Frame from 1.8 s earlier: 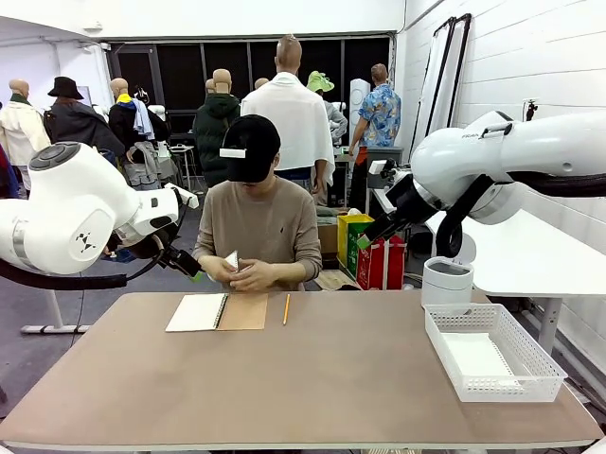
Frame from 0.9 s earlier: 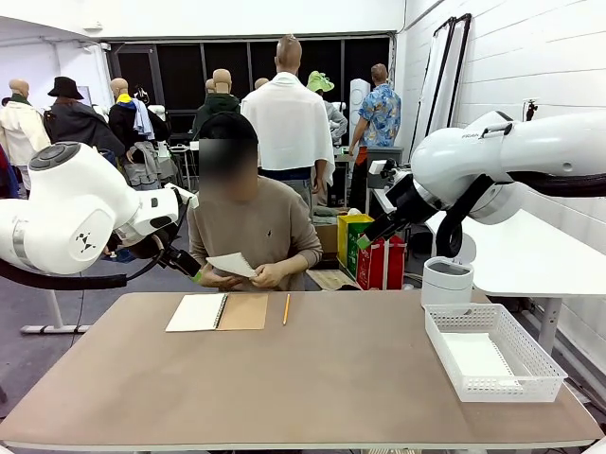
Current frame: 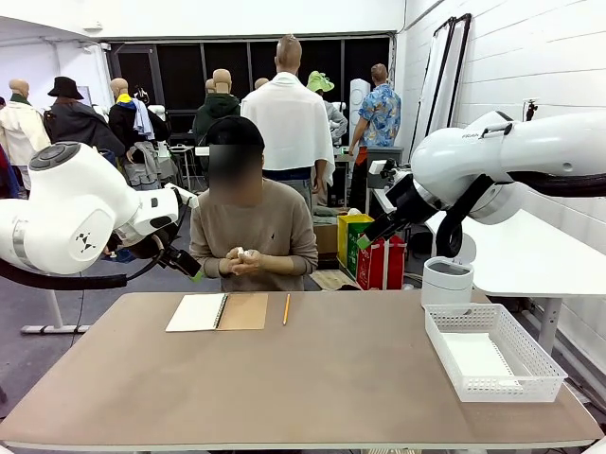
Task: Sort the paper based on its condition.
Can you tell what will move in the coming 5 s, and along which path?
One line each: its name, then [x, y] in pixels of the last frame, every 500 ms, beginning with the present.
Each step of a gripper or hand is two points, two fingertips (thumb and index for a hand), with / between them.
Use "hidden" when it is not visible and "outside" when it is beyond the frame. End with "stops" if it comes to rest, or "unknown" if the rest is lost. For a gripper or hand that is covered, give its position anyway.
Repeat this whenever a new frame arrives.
white sheet of paper: [243, 254] hidden hidden hidden hidden [239, 246] [248, 271] [326, 345] [330, 340] stops
hand on the left: [238, 258]/[243, 256] [234, 245]/[243, 249] [233, 236]/[243, 242] [233, 229]/[242, 229] [228, 227]/[236, 224] [205, 254]/[203, 266] [204, 272]/[194, 283] [207, 276]/[209, 287] [209, 271]/[211, 281] stops
hand on the right: [245, 253]/[234, 261] [239, 246]/[226, 266] [237, 239]/[225, 256] [237, 238]/[229, 248] [237, 242]/[234, 249] [234, 243]/[227, 249] [243, 265]/[239, 272] [279, 289]/[319, 314] [272, 294]/[280, 298] stops

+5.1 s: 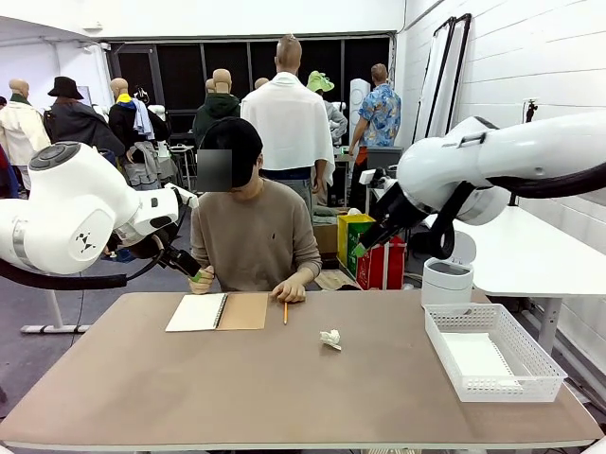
right gripper: [355, 254]/[355, 246] [344, 277]/[345, 267] [334, 302]/[337, 291] [335, 304]/[338, 293] [334, 311]/[337, 300] [333, 329]/[336, 316] [329, 336]/[333, 323] [326, 343]/[330, 330] [326, 346]/[330, 332] [327, 345]/[331, 334] [329, 341]/[331, 337]
hand on the left: [208, 271]/[212, 280] [228, 279]/[223, 286] [233, 287]/[226, 292] [233, 287]/[227, 292] [233, 286]/[226, 291] [234, 284]/[227, 289] [241, 288]/[233, 291] outside outside outside outside

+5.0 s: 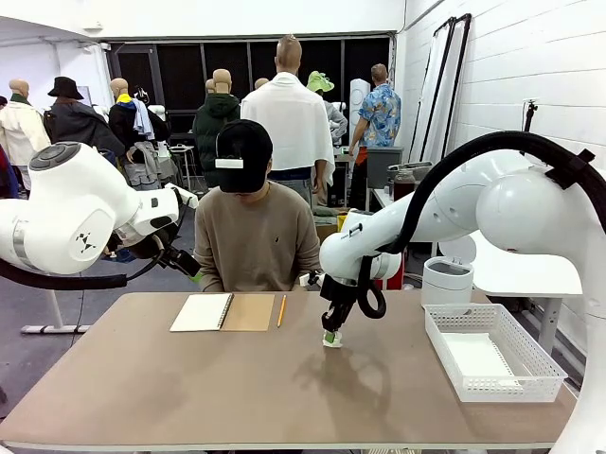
white sheet of paper: [332, 340] [338, 330] [384, 279] [407, 270] [430, 261] [451, 255] [454, 265] [455, 268] [454, 270] [454, 270] hidden
right gripper: [329, 341]/[331, 337] [335, 332]/[337, 327] [381, 280]/[383, 276] [404, 271]/[407, 268] [428, 262]/[431, 259] [449, 256]/[453, 254] [451, 266]/[454, 264] [453, 268]/[456, 266] [451, 270]/[455, 268] [450, 270]/[455, 268] [440, 270]/[465, 267]

